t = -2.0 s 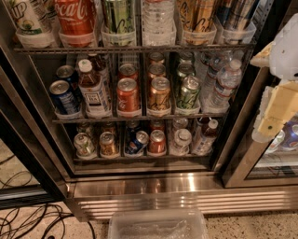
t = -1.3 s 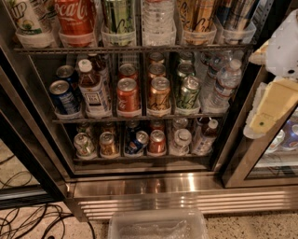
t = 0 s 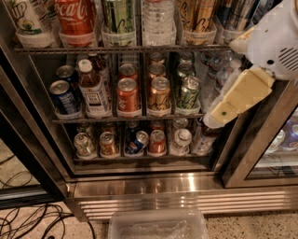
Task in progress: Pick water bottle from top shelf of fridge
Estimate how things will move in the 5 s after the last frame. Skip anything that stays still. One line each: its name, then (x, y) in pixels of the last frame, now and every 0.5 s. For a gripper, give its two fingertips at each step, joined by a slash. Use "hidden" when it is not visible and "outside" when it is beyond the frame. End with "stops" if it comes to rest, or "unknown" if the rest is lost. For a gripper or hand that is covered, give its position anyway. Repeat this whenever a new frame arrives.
robot gripper with yellow fingers: (207, 123)/(230, 45) (172, 130)/(216, 55) (134, 119)/(197, 56) (123, 91)/(198, 38) (136, 64)/(217, 22) (144, 45)/(229, 9) (140, 41)/(228, 6) (135, 31)/(202, 5) (135, 30)/(192, 7) (137, 38)/(195, 13) (138, 38)/(190, 15)

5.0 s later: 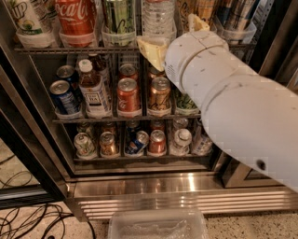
robot gripper with yellow fingers: (138, 38)/(190, 15) (133, 34)/(181, 15) (130, 30)/(179, 13) (129, 27)/(178, 11) (129, 24)/(177, 9) (129, 20)/(177, 5) (134, 15)/(180, 2) (135, 15)/(181, 2) (139, 13)/(179, 3) (143, 11)/(177, 3) (143, 11)/(176, 3)

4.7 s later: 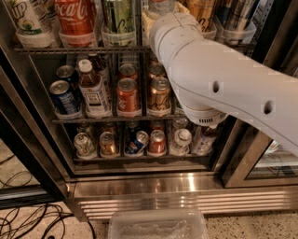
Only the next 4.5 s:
clear plastic water bottle: (162, 16) (162, 15) (161, 12) (161, 8) (163, 6) (169, 8) (181, 17) (183, 26) (182, 28) (165, 47)
robot gripper with yellow fingers: (143, 11)/(176, 3) (143, 10)/(176, 3) (142, 6)/(176, 1) (141, 1)/(176, 0) (143, 0)/(179, 0) (150, 2)/(184, 1) (162, 7)/(195, 3) (164, 24)/(200, 18) (162, 29)/(198, 22) (143, 61)/(183, 52)

